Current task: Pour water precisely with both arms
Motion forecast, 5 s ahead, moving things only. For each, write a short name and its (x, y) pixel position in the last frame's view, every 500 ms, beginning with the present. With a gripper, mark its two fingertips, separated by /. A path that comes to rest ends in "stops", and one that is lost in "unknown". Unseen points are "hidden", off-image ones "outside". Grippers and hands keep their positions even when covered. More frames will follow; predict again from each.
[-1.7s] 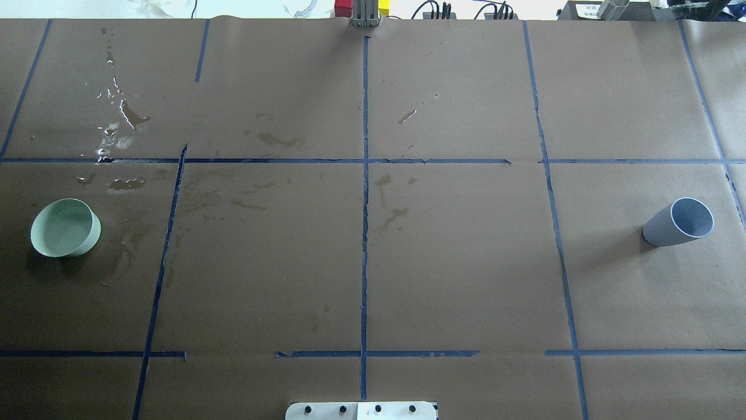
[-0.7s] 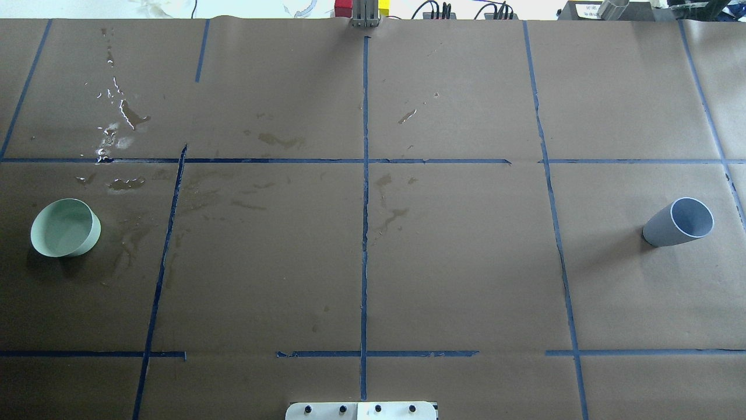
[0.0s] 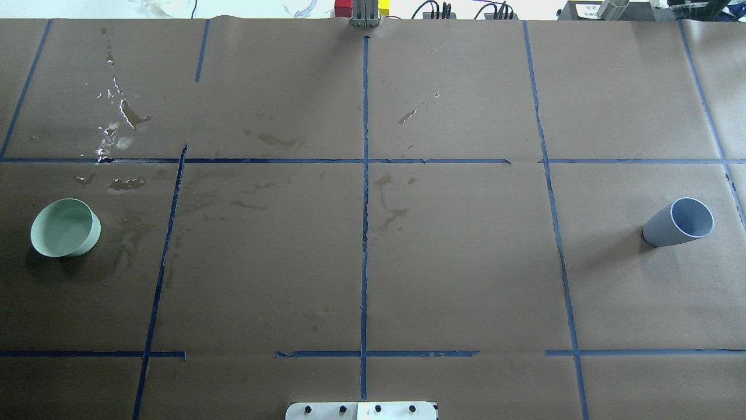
light green bowl: (65, 228) (65, 228) (65, 228) (65, 228) (65, 228) (65, 228) (69, 228) (72, 228) (108, 222) (165, 212) (227, 208)
robot's left gripper: outside outside outside outside/(23, 220) (5, 230)/(48, 232) (18, 233)/(50, 235) (32, 233)/(46, 234) (44, 230)/(45, 230) (67, 229)/(68, 229) (120, 207)/(121, 207) (206, 216)/(208, 216)

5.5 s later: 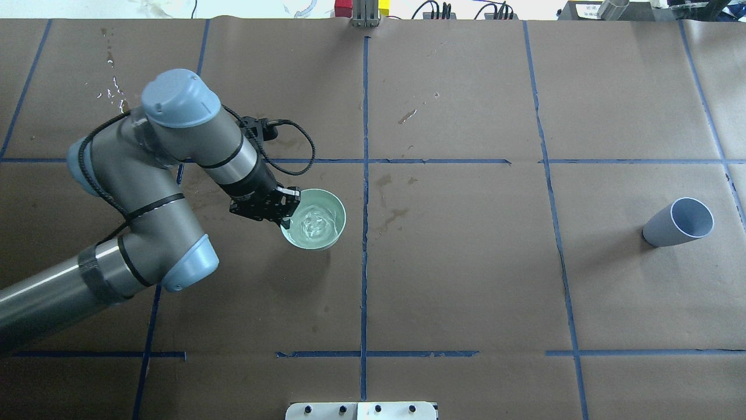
light green bowl: (314, 219) (360, 215) (364, 214) stops
robot's left gripper: (287, 225)/(288, 225) (331, 222)/(332, 222) (342, 220)/(343, 220) (341, 221)/(345, 220) (332, 219)/(354, 216) (312, 221)/(353, 214) (285, 229)/(327, 222) (270, 228)/(313, 221) (265, 226)/(309, 219) (261, 227)/(304, 219) (259, 226)/(303, 218)
robot's right gripper: outside outside outside outside outside outside (733, 254)/outside (691, 263)/(733, 253) (674, 262)/(720, 257) (687, 254)/(728, 251) (678, 253)/(720, 247)

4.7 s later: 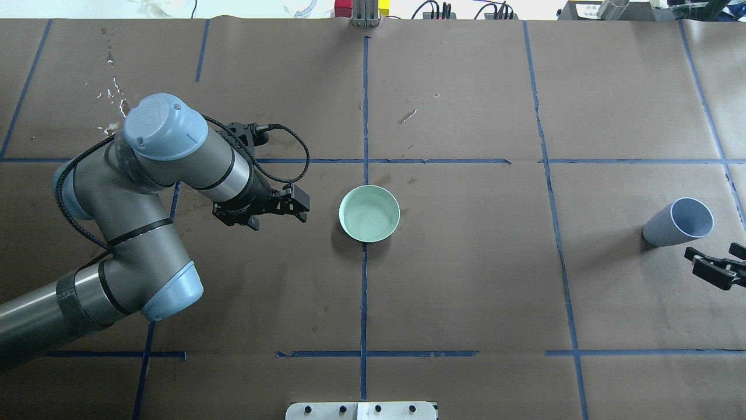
robot's right gripper: (686, 252)/(727, 248) (677, 253)/(720, 247) (669, 245)/(715, 239) (663, 241)/(708, 235) (659, 238)/(704, 233) (653, 239)/(697, 234) (655, 241)/(698, 236) (651, 240)/(694, 235) (654, 236)/(697, 231) (656, 231)/(700, 227) (653, 227)/(696, 223)

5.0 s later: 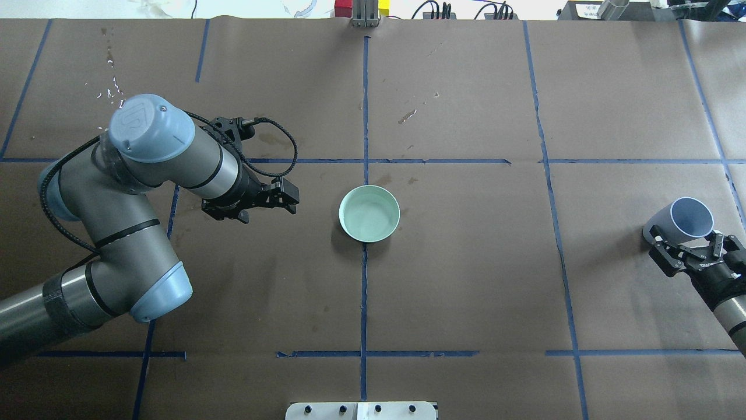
tall blue cup: (678, 222) (678, 222) (679, 221) (680, 221) (673, 216) (651, 206) (599, 191) (540, 190) (480, 190) (431, 190) (419, 191)
robot's left gripper: (250, 219)/(293, 210) (250, 218)/(293, 210) (250, 218)/(293, 209) (250, 218)/(293, 209) (248, 219)/(291, 210) (248, 219)/(291, 210) (242, 221)/(286, 213) (237, 223)/(281, 214) (230, 226)/(274, 217) stops
robot's right gripper: (653, 227)/(696, 223) (655, 226)/(698, 221) (656, 224)/(700, 220) (656, 222)/(697, 218) (650, 217)/(687, 213) (625, 206)/(663, 200) (569, 193)/(608, 185) (502, 179)/(543, 170) (442, 185)/(482, 174) (410, 198)/(449, 182) (402, 199)/(437, 181)

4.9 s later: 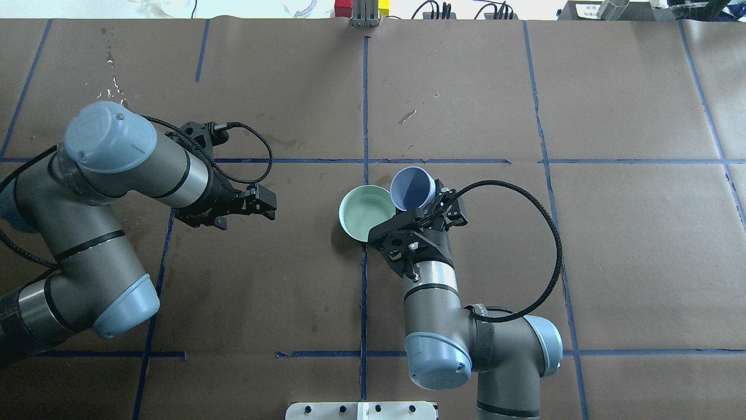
tall blue cup: (417, 190) (423, 194) (422, 193) (420, 191) (420, 190) (422, 189) (423, 188) (421, 188) (428, 188) (458, 185) (489, 182)
robot's right gripper: (401, 198)/(437, 180) (409, 203)/(438, 181) (408, 201)/(428, 175) (405, 198)/(420, 172) (411, 196)/(415, 169) (415, 197)/(412, 170) (417, 197)/(410, 170) (416, 196)/(408, 169) (408, 197)/(414, 170) (413, 198)/(438, 175) (465, 193)/(508, 181)

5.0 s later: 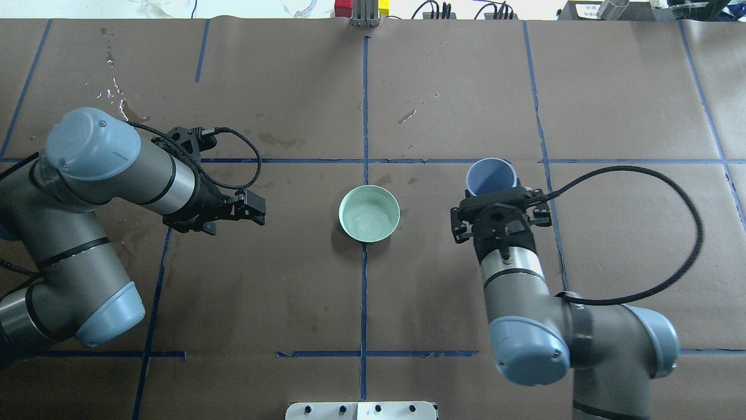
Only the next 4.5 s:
tall blue cup: (491, 182) (573, 190) (642, 199) (673, 207) (678, 208) (678, 208) (680, 210) (680, 214) (686, 217) (683, 219)
robot's right gripper: (470, 192)/(514, 181) (554, 189)/(601, 189) (619, 202)/(661, 204) (647, 208)/(688, 209) (654, 207)/(692, 210) (656, 206)/(693, 209) (658, 208)/(696, 211) (657, 210)/(701, 213) (667, 215)/(711, 218) (667, 220)/(710, 223)

